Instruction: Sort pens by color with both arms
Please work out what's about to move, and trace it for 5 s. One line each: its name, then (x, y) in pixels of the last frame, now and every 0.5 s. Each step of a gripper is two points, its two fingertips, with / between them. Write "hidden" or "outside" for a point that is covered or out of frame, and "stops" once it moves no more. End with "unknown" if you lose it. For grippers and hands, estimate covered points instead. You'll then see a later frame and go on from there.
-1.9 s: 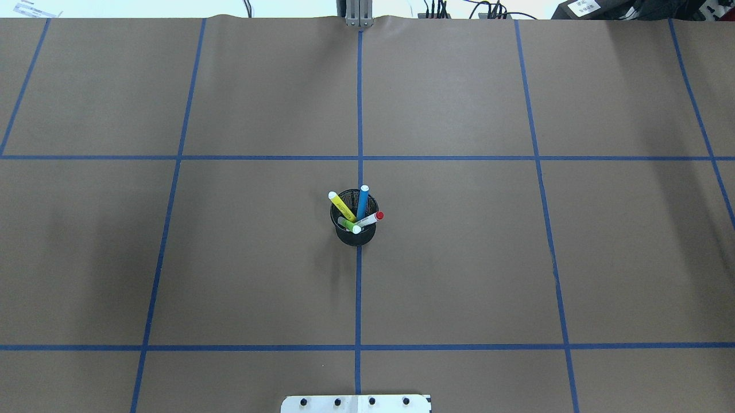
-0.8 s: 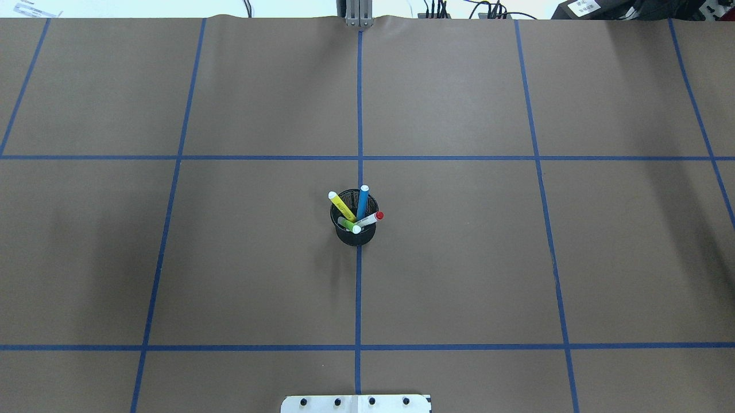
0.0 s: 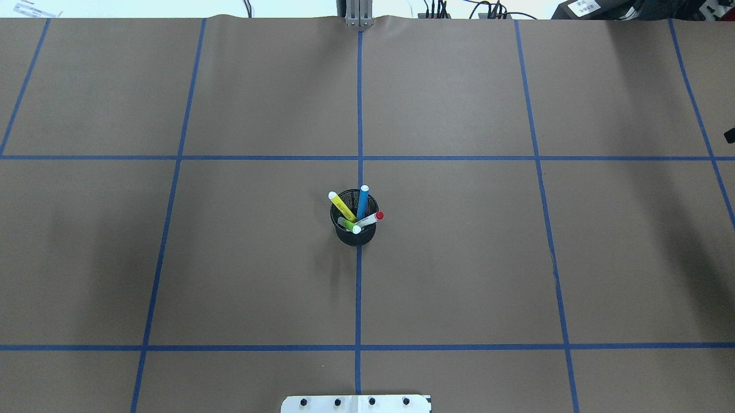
robot's right gripper: (727, 139)/outside (644, 129)/(685, 125) (541, 131)/(585, 128) (470, 151)/(515, 151) (418, 168)/(464, 170) (371, 172)/(417, 177) (347, 185)/(392, 190) (334, 185)/(375, 190) (339, 186)/(373, 189) (346, 185)/(369, 187) (351, 185)/(367, 186)

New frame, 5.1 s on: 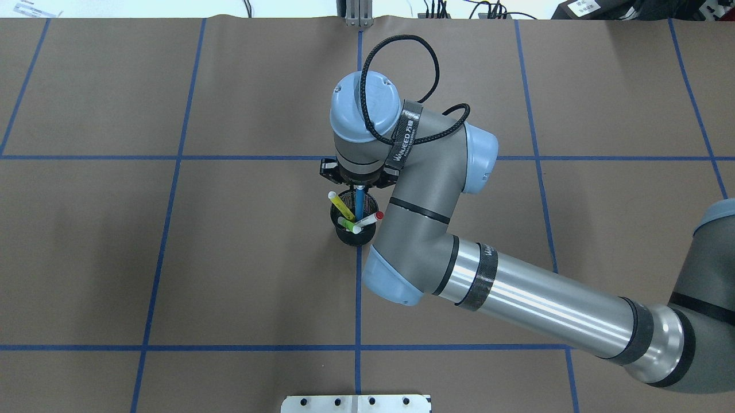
blue pen: (359, 205) (357, 206) (362, 193) (379, 165) (398, 160) (403, 174) (403, 190) (403, 193) (394, 196) stops
robot's left gripper: outside outside outside outside outside outside outside outside outside outside outside/(34, 59)
robot's right gripper: (352, 185)/(366, 186) (354, 186)/(363, 187) (357, 169)/(366, 170) (377, 130)/(387, 132) (396, 126)/(406, 127) (400, 145)/(409, 145) (399, 161)/(408, 162) (399, 162)/(408, 162) (386, 158)/(419, 159) (419, 145)/(462, 146) (513, 134)/(556, 131)

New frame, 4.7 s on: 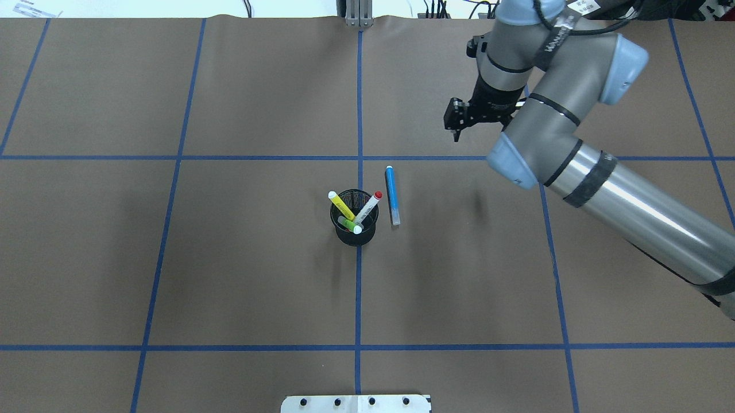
robot's left gripper: outside (14, 59)/(71, 55) (102, 78)/(158, 67) (204, 120)/(256, 102) (294, 156)/(338, 134) (341, 180)/(381, 158) (354, 189)/(388, 171) (354, 194)/(385, 182) (360, 199)/(389, 189) (362, 199)/(385, 191) (365, 198)/(381, 193)
robot's right gripper: (453, 139)/(496, 139) (549, 134)/(592, 128) (636, 138)/(679, 125) (706, 146)/outside outside outside outside stops

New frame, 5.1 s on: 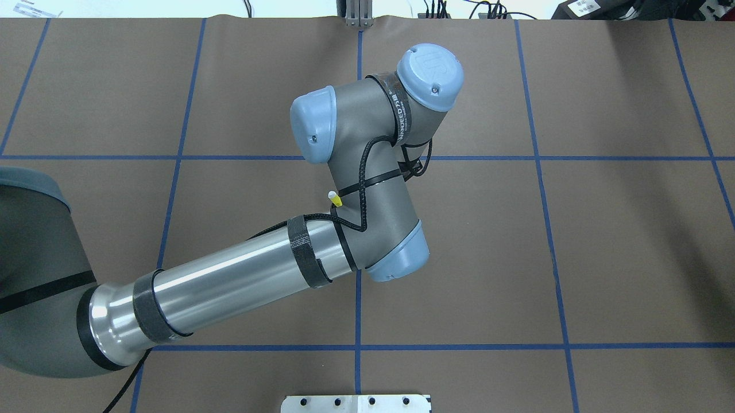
white marker with red cap: hidden hidden hidden hidden hidden (365, 138) hidden (361, 99) hidden hidden hidden
yellow pen: (345, 209) (345, 209) (345, 210) hidden hidden (361, 206) stops
robot's left gripper: (365, 198)/(381, 193) (368, 197)/(377, 194) (365, 197)/(374, 194) (357, 185)/(366, 184) (352, 150)/(362, 149) (355, 123)/(365, 120) (372, 102)/(382, 99) (364, 69)/(373, 66) (356, 65)/(364, 60) (363, 109)/(371, 105) (362, 134)/(370, 131)

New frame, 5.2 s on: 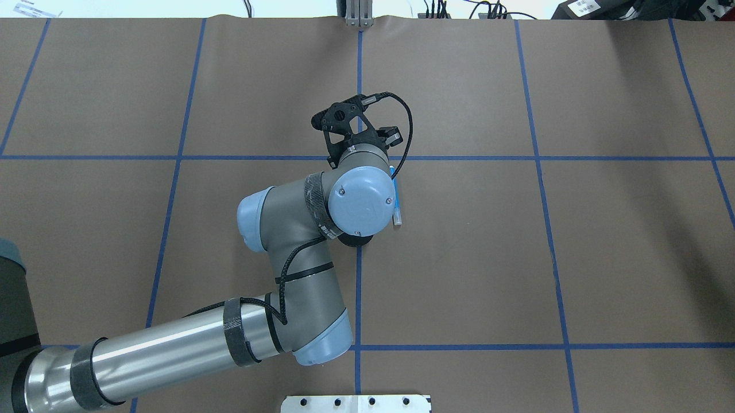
robot's left gripper: (362, 138)/(370, 134) (362, 132)/(370, 128) (359, 133)/(371, 127) (351, 134)/(384, 121) (303, 138)/(353, 130) (212, 146)/(266, 145) (102, 114)/(162, 123) outside/(59, 97) outside outside outside
robot's right gripper: outside outside outside outside outside (698, 99)/outside (621, 98)/(667, 93) (548, 123)/(593, 121) (479, 154)/(525, 153) (430, 173)/(477, 175) (394, 192)/(442, 195)

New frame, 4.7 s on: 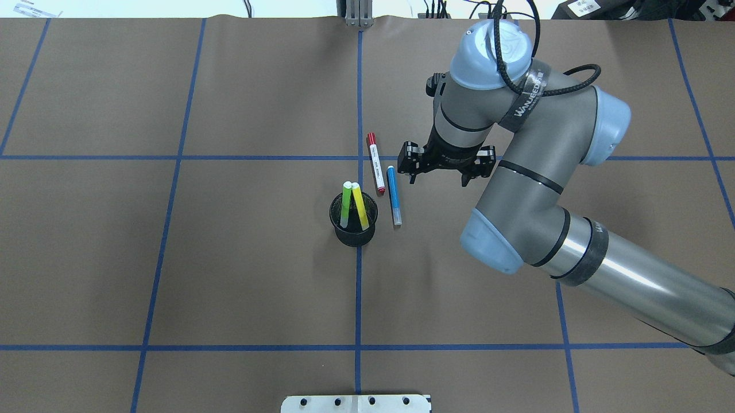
robot's right gripper: (414, 180)/(461, 182) (386, 197)/(433, 200) (359, 195)/(406, 199) (354, 195)/(401, 199) (356, 194)/(402, 197) (351, 191)/(397, 194) (342, 188)/(389, 191) (334, 189)/(380, 193) (321, 185)/(367, 188) (326, 186)/(370, 189) (331, 186)/(368, 188)

